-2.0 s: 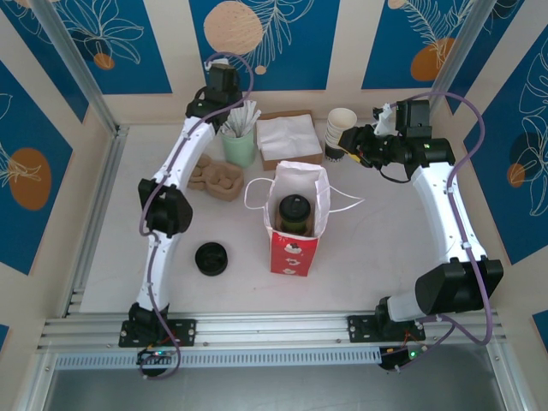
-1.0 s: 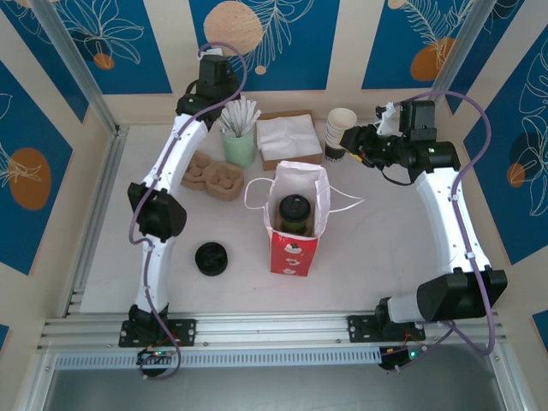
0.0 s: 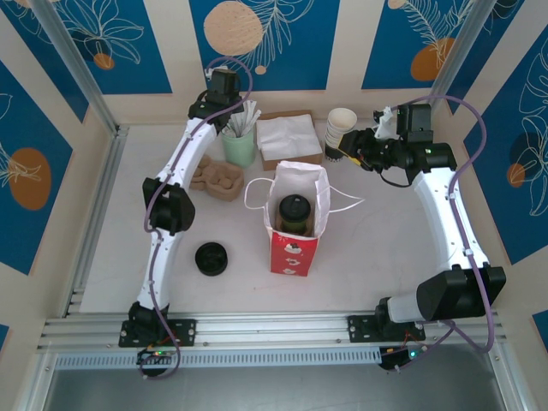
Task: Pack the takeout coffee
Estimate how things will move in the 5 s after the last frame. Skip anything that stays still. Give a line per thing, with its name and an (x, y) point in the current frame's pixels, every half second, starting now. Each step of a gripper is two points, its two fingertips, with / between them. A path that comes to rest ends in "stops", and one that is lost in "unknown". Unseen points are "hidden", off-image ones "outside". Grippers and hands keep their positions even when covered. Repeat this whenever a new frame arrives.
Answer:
white wrapped straw: (238, 126) (238, 126) (237, 117) (243, 103) (273, 128) (285, 193) (281, 211) (276, 216) (276, 214) (277, 212) (272, 211)
robot's left gripper: (223, 99)/(232, 97) (227, 97)/(227, 97) (228, 88)/(228, 88) (227, 47)/(227, 47) (268, 73)/(268, 73) (294, 163)/(294, 163) (282, 186)/(294, 192) (256, 181)/(276, 186) (260, 186)/(279, 190) (269, 191)/(274, 192) (262, 186)/(262, 186)
robot's right gripper: (338, 146)/(346, 153) (338, 147)/(346, 154) (338, 147)/(346, 154) (339, 146)/(347, 153) (347, 139)/(355, 146) (349, 142)/(357, 149) (348, 147)/(355, 154) (349, 147)/(357, 154) (350, 150)/(357, 157) (348, 153)/(356, 160) (346, 154)/(353, 161)

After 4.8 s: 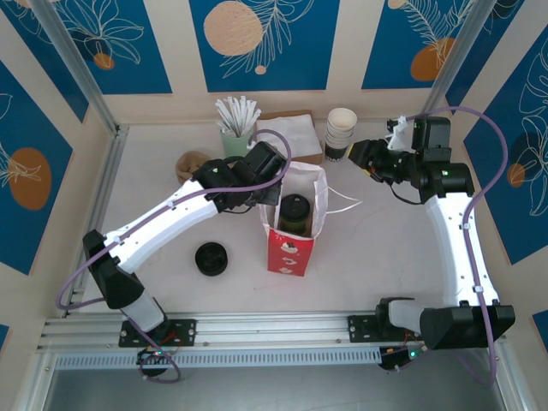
white wrapped straw: (277, 212) (264, 210) (250, 209) (245, 207) stops
red and white paper bag: (293, 218) (282, 216) (271, 213) (266, 212) stops
white paper napkin: (288, 137) (288, 137) (288, 137) (288, 137) (288, 137) (288, 137) (288, 137) (288, 137) (288, 137) (288, 131) (288, 124)
robot's left gripper: (268, 188)/(268, 188) (249, 189)/(249, 189) (232, 191)/(233, 191) (222, 185)/(241, 186) (201, 180)/(224, 183) (199, 193)/(221, 197) stops
robot's right gripper: (347, 154)/(355, 160) (341, 155)/(349, 162) (328, 149)/(337, 155) (310, 125)/(322, 128) (293, 116)/(306, 117) (279, 133)/(294, 132) (281, 139)/(297, 137) (285, 139)/(302, 136) (287, 143)/(301, 140) (287, 140)/(295, 138) (287, 137)/(291, 136)

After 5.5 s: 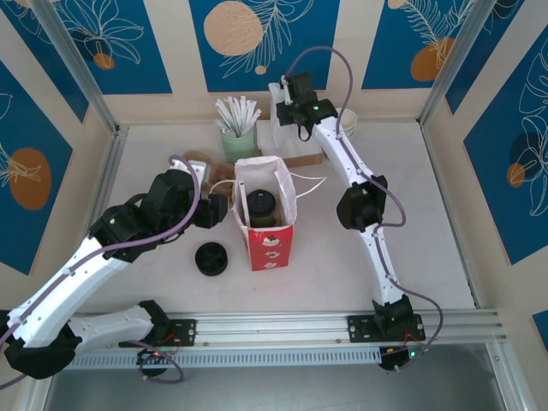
white paper napkin: (288, 118) (288, 102) (291, 87) (306, 91) (303, 123) (286, 153) (271, 174) (256, 194) (259, 193) (261, 196) (264, 198)
robot's left gripper: (199, 195)/(221, 199) (199, 196)/(221, 199) (200, 197)/(222, 200) (205, 194)/(227, 197) (207, 193)/(229, 196) (206, 195)/(228, 198) (204, 196)/(227, 199) (207, 197)/(229, 200) (217, 193)/(237, 195) (230, 185)/(248, 186) (240, 176)/(257, 175)
robot's right gripper: (284, 111)/(288, 110) (291, 83)/(294, 82) (299, 73)/(302, 73) (323, 78)/(326, 78) (323, 112)/(326, 111) (292, 149)/(294, 149) (270, 175)/(272, 175) (259, 186)/(273, 187) (260, 181)/(274, 182) (261, 191)/(276, 191) (269, 186)/(285, 183)

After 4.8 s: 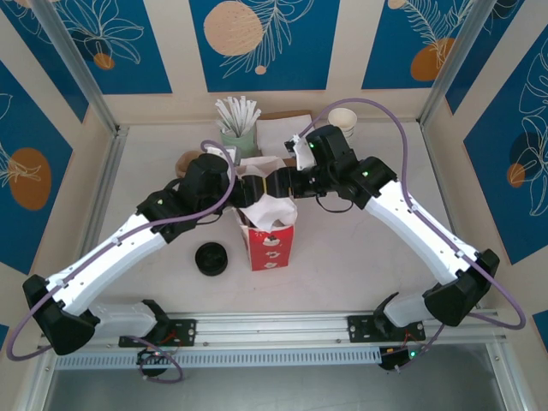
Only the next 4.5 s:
robot's left gripper: (242, 182)/(259, 182) (215, 169)/(234, 167) (190, 179)/(209, 177) (189, 182)/(209, 180) (172, 179)/(204, 176) (146, 194)/(182, 188) (139, 211)/(171, 204) (150, 207)/(181, 204) (160, 202)/(189, 202) (159, 197)/(189, 197)
robot's right gripper: (266, 187)/(282, 186) (262, 191)/(276, 187) (245, 206)/(255, 203) (246, 206)/(257, 202) (264, 157)/(279, 152) (352, 167)/(376, 173) (355, 194)/(382, 201) (348, 190)/(375, 191) (344, 192)/(370, 191) (344, 192)/(370, 190)

